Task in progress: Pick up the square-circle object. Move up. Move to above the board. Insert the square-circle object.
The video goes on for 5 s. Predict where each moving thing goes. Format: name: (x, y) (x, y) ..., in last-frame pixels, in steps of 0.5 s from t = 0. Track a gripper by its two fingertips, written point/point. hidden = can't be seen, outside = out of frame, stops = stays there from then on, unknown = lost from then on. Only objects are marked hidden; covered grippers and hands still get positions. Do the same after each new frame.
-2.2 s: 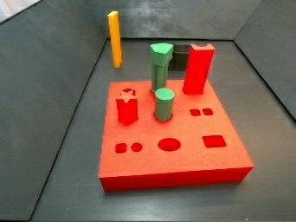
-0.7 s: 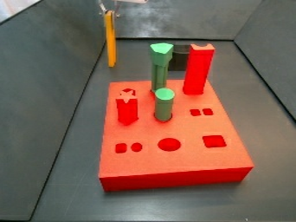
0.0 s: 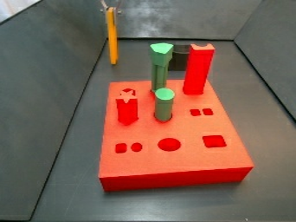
yellow two-pronged peg: (112, 36) (110, 32) (110, 13) (111, 6) (111, 0) (113, 0) (119, 0) (134, 0) (143, 0) (143, 3) (142, 6)
gripper: (120, 25)/(107, 24) (117, 21)/(104, 20) outside outside outside outside outside outside outside outside outside

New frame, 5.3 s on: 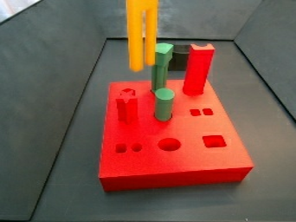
yellow two-pronged peg: (142, 8) (140, 32) (136, 55) (121, 80) (113, 95) (121, 98) (128, 101) (121, 108) (119, 124) hidden hidden
red board with shaped holes: (169, 134) (169, 134) (169, 134) (169, 134) (169, 134) (169, 134) (169, 134) (169, 134) (167, 134) (173, 133) (176, 133)
gripper: outside (150, 5)/outside (139, 44)/(138, 32) (118, 77)/(120, 61) (115, 88)/(115, 71) (120, 96)/(119, 78) (129, 98)/(127, 81) (118, 104)/(119, 86) (124, 123)/(126, 104) (135, 129)/(135, 110) (138, 129)/(139, 110)

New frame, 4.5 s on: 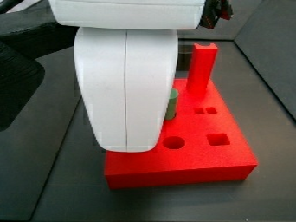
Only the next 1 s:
red board with shaped holes: (173, 133) (176, 133) (183, 133)
gripper: (135, 129)/(135, 110) (138, 129)/(139, 110) (145, 128)/(145, 110)

